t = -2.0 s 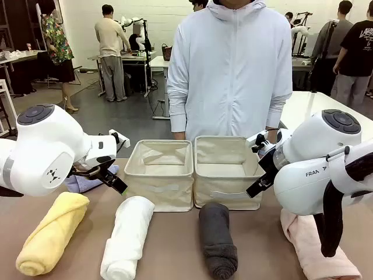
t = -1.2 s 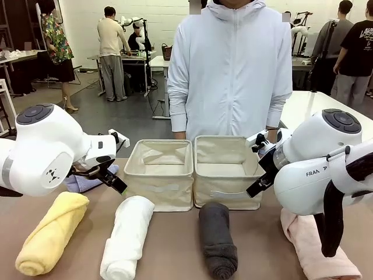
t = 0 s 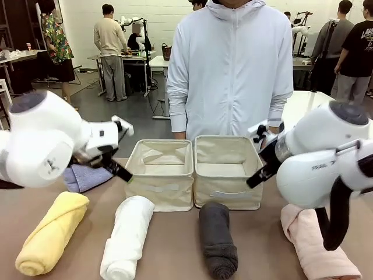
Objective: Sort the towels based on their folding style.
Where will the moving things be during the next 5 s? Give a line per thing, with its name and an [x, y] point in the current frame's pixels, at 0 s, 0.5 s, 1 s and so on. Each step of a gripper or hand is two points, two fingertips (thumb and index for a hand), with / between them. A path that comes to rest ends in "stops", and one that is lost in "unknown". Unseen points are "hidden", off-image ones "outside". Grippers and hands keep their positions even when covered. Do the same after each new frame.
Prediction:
rolled yellow towel: [54, 233] [54, 233] [54, 233] [54, 233] [54, 233] [54, 233] [54, 233] [54, 233] [52, 235] [60, 228] [90, 152]
hand on the left: outside outside outside outside outside outside outside [142, 144]/[135, 156] [78, 234]/[36, 242] [76, 220]/[40, 232] [107, 145]/[71, 144]
robot's left gripper: [128, 184]/[110, 171] [87, 137]/[72, 120] [61, 114]/[46, 95] [61, 115]/[46, 96] [17, 102]/[36, 92] outside/[15, 68] outside/[13, 65] outside/[15, 70] stops
robot's right gripper: [268, 175]/[249, 188] [318, 129]/[293, 149] [338, 124]/[310, 147] [339, 124]/[312, 147] [348, 117]/[351, 139] outside [369, 103]/outside [366, 100]/outside [366, 109]/outside stops

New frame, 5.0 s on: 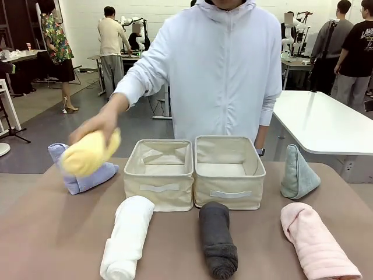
rolled yellow towel: [90, 152] [218, 129] [222, 147] [224, 159] stops
hand on the left: [107, 145]/[71, 144] [224, 127]/[221, 136] [226, 145]/[229, 154] [227, 159]/[234, 169] [224, 155]/[228, 164] [220, 127]/[218, 133] outside outside outside outside outside
robot's left gripper: outside/[14, 70] [3, 88]/[18, 81] [34, 134]/[39, 119] [57, 150]/[56, 138] [59, 149]/[57, 138] [61, 149]/[58, 138] [72, 149]/[66, 141] [73, 152]/[66, 144] [72, 161]/[65, 151] [68, 162]/[63, 155] [67, 161]/[64, 156]

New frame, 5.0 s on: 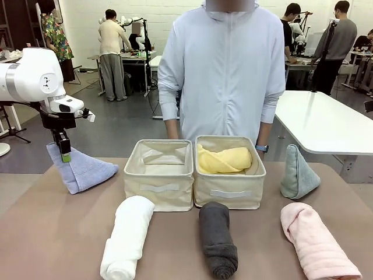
rolled dark grey towel: [218, 240] [218, 240] [218, 240] [218, 241] [219, 232] [226, 143] [230, 150] [227, 162] [226, 168] stops
triangular blue towel: [80, 169] [78, 168] [35, 140] [18, 127] [16, 124] [32, 108] [73, 116] [122, 132] [145, 140] [152, 144] [160, 151]
hand on the left: outside [195, 124]/[195, 132] [210, 177]/[205, 191] [227, 223]/[212, 245] [225, 215]/[213, 242] [231, 136]/[227, 152] [245, 146]/[241, 155] [237, 158]/[239, 167] [225, 154]/[227, 164] [211, 141]/[209, 150] outside
robot's left gripper: [67, 161]/[64, 156] [65, 159]/[64, 157] [22, 131]/[22, 129] outside outside outside/[1, 87] [47, 96]/[50, 92] [107, 107]/[110, 104] [135, 120]/[137, 117] [136, 118]/[139, 115] [147, 129]/[149, 126]

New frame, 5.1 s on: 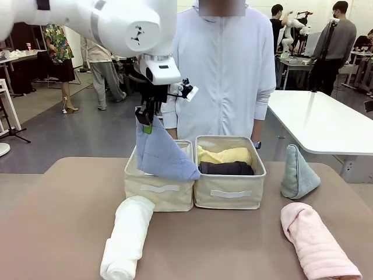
rolled pink towel: [316, 245] [316, 245] [316, 245] [316, 245] [316, 245] [316, 245] [316, 245] [316, 245] [317, 243] [319, 234] [322, 225]
triangular blue towel: [162, 153] [160, 156] [153, 154] [151, 162] [152, 172] [149, 172] stops
hand on the right: outside outside outside outside outside outside [260, 114]/[261, 126] [284, 150]/[304, 173] [295, 226]/[347, 253] [298, 219]/[351, 246] [301, 211]/[354, 239]
robot's left gripper: [148, 132]/[150, 130] [147, 141]/[149, 138] [138, 135]/[140, 132] [141, 146]/[142, 144] [145, 163]/[147, 160] [145, 164]/[150, 156] [143, 165]/[153, 151] [143, 163]/[153, 149] [115, 122]/[127, 110] [83, 121]/[93, 111] [85, 121]/[94, 111]

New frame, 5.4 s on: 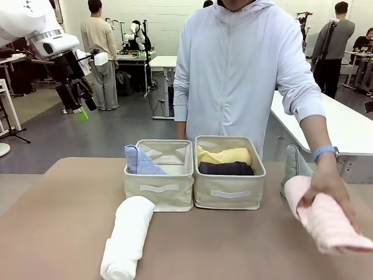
rolled pink towel: [323, 218] [309, 164] [245, 140] [226, 159] [226, 169] [226, 175] stops
hand on the right: [304, 205]/[357, 233] [288, 156]/[332, 170] [250, 127]/[260, 153] [222, 143]/[230, 163] [218, 157]/[230, 175] [210, 171]/[225, 179] [221, 165]/[229, 174] [239, 120]/[238, 129] outside outside outside
robot's left gripper: [85, 121]/[94, 111] [85, 120]/[94, 110] [64, 95]/[78, 94] [45, 79]/[57, 79] [43, 76]/[52, 75] [46, 83]/[54, 79] stops
robot's right gripper: [367, 108]/outside [367, 108]/outside [367, 108]/outside [367, 108]/outside [367, 108]/outside [367, 108]/outside [350, 100]/[368, 94] [293, 111]/[284, 110] [298, 137]/[283, 143] stops

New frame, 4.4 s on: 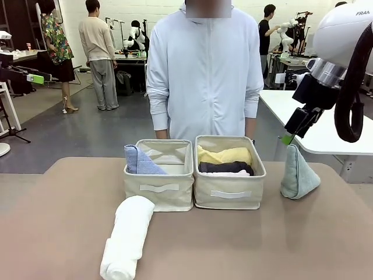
rolled white towel: [127, 239] [127, 239] [127, 239] [127, 239] [127, 239] [127, 239] [127, 239] [127, 239] [128, 240] [137, 211] [153, 162]
hand on the left: outside outside outside outside [198, 135]/[194, 142] [182, 166]/[165, 173] [155, 218]/[118, 224] [147, 231]/[108, 239] [145, 234]/[108, 246] [152, 204]/[116, 218] [165, 152]/[130, 166]
robot's right gripper: [299, 137]/[285, 143] [299, 137]/[284, 143] [293, 143]/[291, 153] [284, 133]/[297, 146] [283, 134]/[296, 146] [283, 135]/[296, 147] [283, 136]/[297, 149] [281, 139]/[293, 151] [282, 144]/[295, 154] [284, 150]/[298, 159] [288, 159]/[292, 161]

